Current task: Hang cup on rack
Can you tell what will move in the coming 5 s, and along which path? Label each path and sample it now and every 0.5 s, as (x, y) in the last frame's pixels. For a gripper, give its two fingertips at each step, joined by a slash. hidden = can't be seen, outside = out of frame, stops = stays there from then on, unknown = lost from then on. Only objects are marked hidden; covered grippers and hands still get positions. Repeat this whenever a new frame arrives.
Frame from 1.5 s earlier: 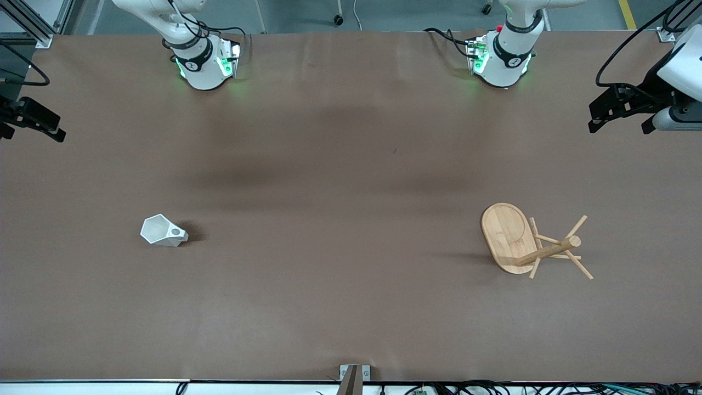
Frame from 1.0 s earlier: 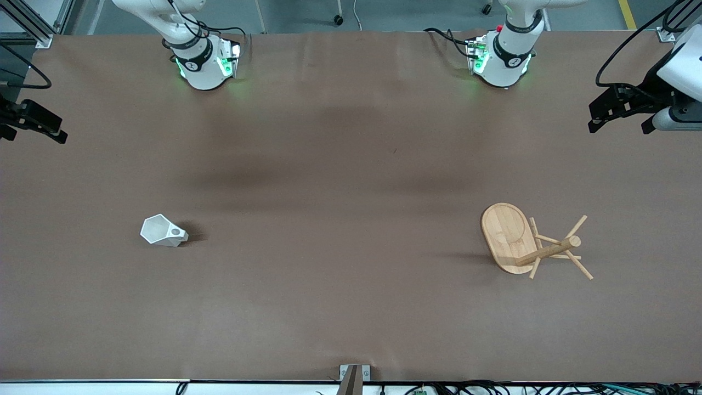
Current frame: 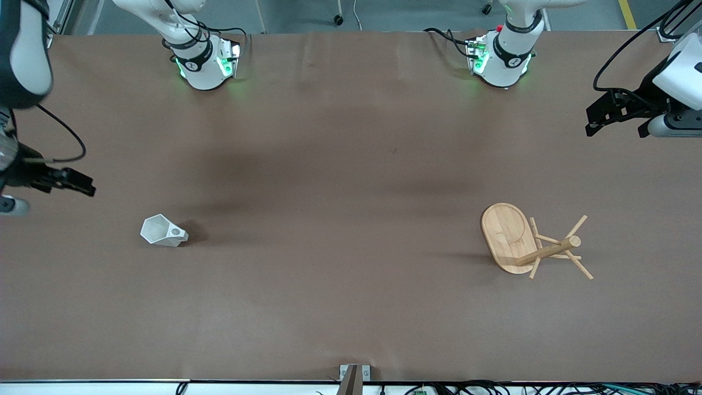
white faceted cup: (163, 230) (163, 230) (163, 230) (163, 230) (160, 230) (158, 229) (203, 227) (268, 224) (330, 200) (371, 165) (390, 141)
robot's left gripper: (589, 133)/(637, 134) (589, 133)/(638, 134) (589, 134)/(637, 135) (589, 134)/(637, 135) (588, 135)/(636, 136) (588, 136)/(636, 137) (587, 138)/(635, 139) (581, 140)/(629, 142) (560, 128)/(604, 148) (523, 110)/(553, 146) (464, 92)/(482, 131)
robot's right gripper: (51, 188)/(91, 192) (90, 214)/(125, 217) (116, 224)/(146, 227) (131, 231)/(156, 233) (143, 232)/(151, 233) (140, 230)/(142, 231) (169, 235)/(171, 235) (250, 229)/(251, 229) (312, 207)/(313, 207) (363, 166)/(365, 165) (380, 149)/(381, 148)

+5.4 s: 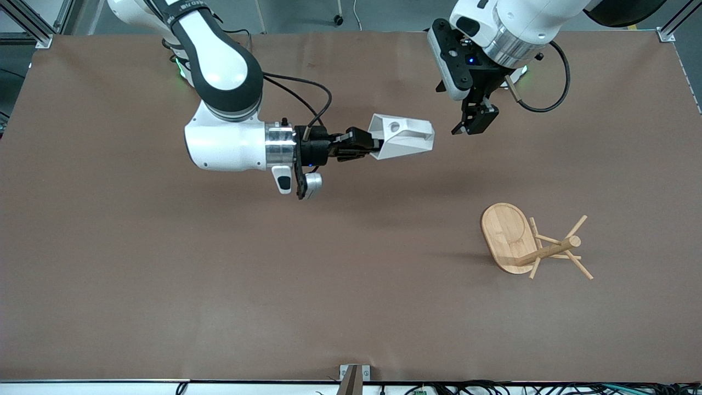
white faceted cup: (400, 136) (409, 125) (411, 124) (411, 124) (409, 127) (417, 134) (457, 165) (481, 194) (504, 222) (499, 229) (503, 230)
robot's left gripper: (440, 93)/(455, 131) (437, 98)/(452, 137) (430, 106)/(443, 145) (422, 110)/(433, 148) (419, 115)/(427, 145) (425, 119)/(435, 148) (459, 144)/(482, 168) (485, 186)/(512, 200) (497, 205)/(524, 211) (487, 209)/(513, 214) (492, 210)/(518, 216)
robot's right gripper: (391, 145)/(392, 144) (400, 134)/(401, 133) (402, 132)/(403, 131) (402, 133)/(403, 132) (401, 137)/(402, 136) (401, 135)/(405, 132) (365, 162)/(378, 147) (275, 207)/(290, 198) (167, 215)/(191, 208) (45, 186)/(84, 180) outside/(27, 147)

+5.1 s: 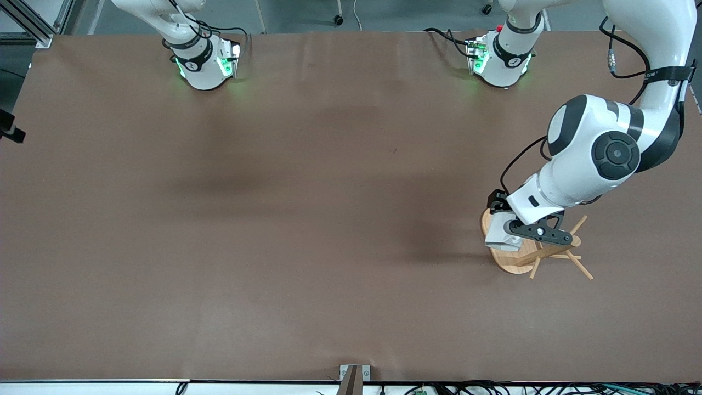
white faceted cup: (503, 230) (514, 234) (518, 237) (522, 240) (527, 243) (531, 248) (537, 254) stops
robot's left gripper: (493, 211)/(520, 217) (504, 214)/(531, 221) (508, 216)/(534, 223) (509, 219)/(535, 226) (519, 222)/(545, 230) (516, 223)/(547, 232) (522, 226)/(558, 236) (551, 213)/(594, 221) (573, 184)/(621, 188) (602, 151)/(654, 150) (584, 127)/(631, 127)
robot's right gripper: outside/(23, 140) outside/(19, 120) outside/(27, 121) stops

